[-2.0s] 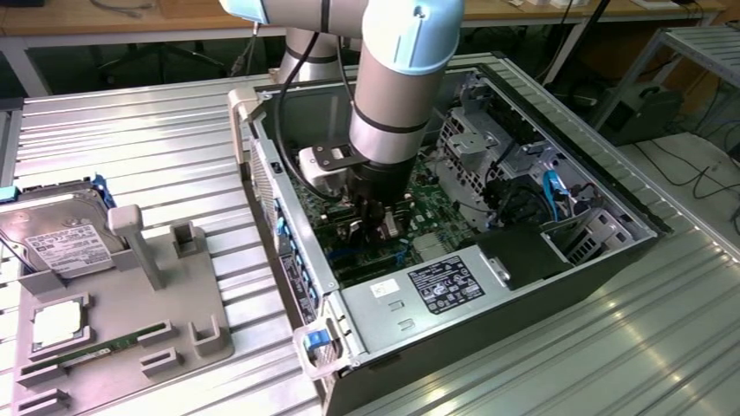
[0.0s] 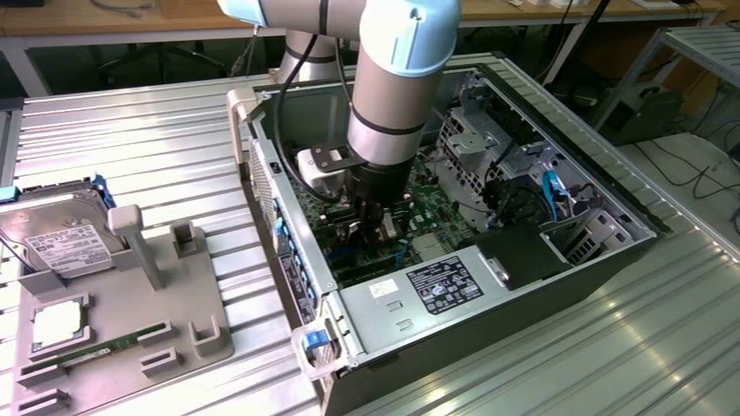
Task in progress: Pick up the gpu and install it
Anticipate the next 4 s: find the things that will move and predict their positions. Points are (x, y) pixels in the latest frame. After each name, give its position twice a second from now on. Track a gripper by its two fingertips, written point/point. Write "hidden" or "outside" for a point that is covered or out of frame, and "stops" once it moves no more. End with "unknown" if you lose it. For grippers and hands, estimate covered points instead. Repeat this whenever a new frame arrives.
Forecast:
gripper: (358, 236)/(363, 247) (358, 238)/(362, 248) (358, 238)/(362, 248) (358, 238)/(362, 248) (357, 237)/(362, 248) (357, 232)/(364, 247) (359, 223)/(366, 238) (360, 216)/(367, 231) (361, 211)/(368, 226)

